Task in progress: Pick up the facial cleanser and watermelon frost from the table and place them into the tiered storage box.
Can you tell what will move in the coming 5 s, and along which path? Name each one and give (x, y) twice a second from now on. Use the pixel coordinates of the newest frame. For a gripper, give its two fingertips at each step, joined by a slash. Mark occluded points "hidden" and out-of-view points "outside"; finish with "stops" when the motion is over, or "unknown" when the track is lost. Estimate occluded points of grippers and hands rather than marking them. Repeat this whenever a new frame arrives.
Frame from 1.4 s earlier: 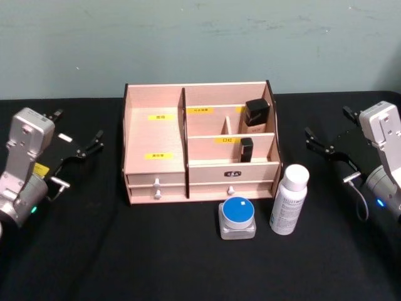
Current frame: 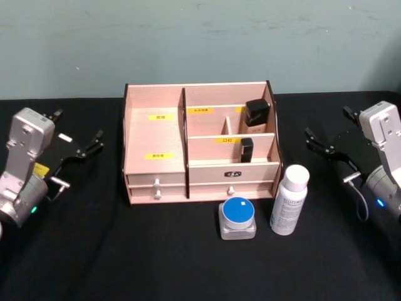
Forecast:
robot's right gripper: (310, 131)/(346, 111) (318, 135)/(356, 115) (336, 155)/(376, 130) (350, 175)/(393, 147) (327, 210)/(365, 180) (310, 225)/(343, 197) (290, 214)/(322, 188) (280, 203)/(310, 178) (272, 198)/(302, 173) (273, 198)/(303, 173) (278, 193)/(298, 176)

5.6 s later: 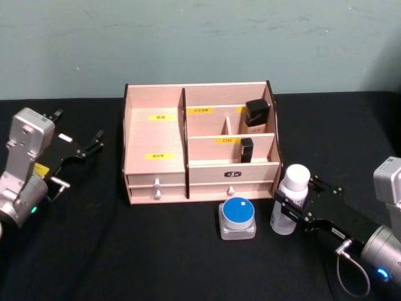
white bottle: (290, 199) (287, 181) (269, 140) (241, 111) (229, 94) (220, 93) (217, 98) (214, 104) (214, 110) (214, 117) (212, 119)
robot's right gripper: (279, 192)/(297, 177) (276, 174)/(294, 158) (256, 132)/(275, 114) (226, 101)/(246, 84) (214, 86)/(234, 70) (206, 84)/(224, 69) (202, 86)/(220, 71) (201, 95)/(219, 80) (200, 105)/(218, 91) (201, 114)/(218, 100) (201, 115)/(219, 100)

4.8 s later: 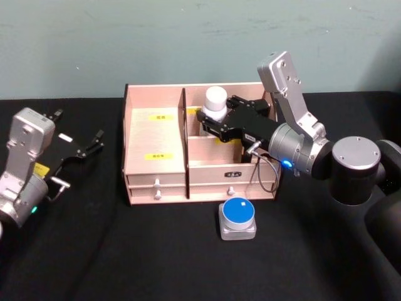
robot's right gripper: (201, 115)/(218, 100) (200, 109)/(227, 87) (205, 99)/(236, 73) (233, 135)/(265, 102) (253, 208)/(282, 173) (254, 241)/(282, 211) (239, 239)/(265, 209) (230, 235)/(256, 206) (226, 231)/(252, 203) (226, 231)/(252, 204) (229, 228)/(249, 206)

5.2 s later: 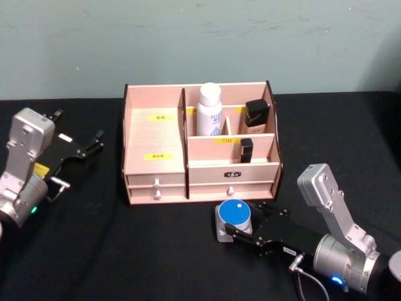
clear jar with blue lid: (234, 221) (234, 221) (234, 217) (224, 196) (192, 171) (171, 152) (163, 141) (160, 137) (159, 135) (159, 138) (159, 139)
robot's right gripper: (230, 226)/(248, 207) (230, 226)/(248, 207) (230, 223)/(248, 203) (221, 202)/(239, 180) (188, 179)/(207, 154) (164, 156)/(183, 133) (157, 141)/(176, 121) (154, 135)/(174, 117) (155, 140)/(174, 123) (155, 141)/(174, 123) (151, 145)/(178, 120)

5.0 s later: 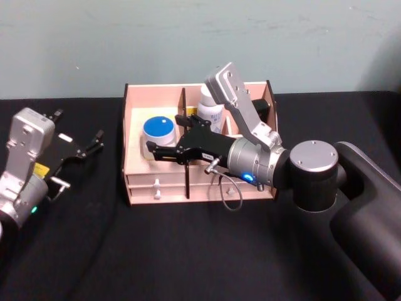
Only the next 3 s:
robot's right gripper: (151, 145)/(178, 120) (156, 118)/(186, 88) (216, 70)/(258, 41) (297, 80)/(342, 63) (297, 117)/(338, 102) (297, 113)/(339, 98) unknown

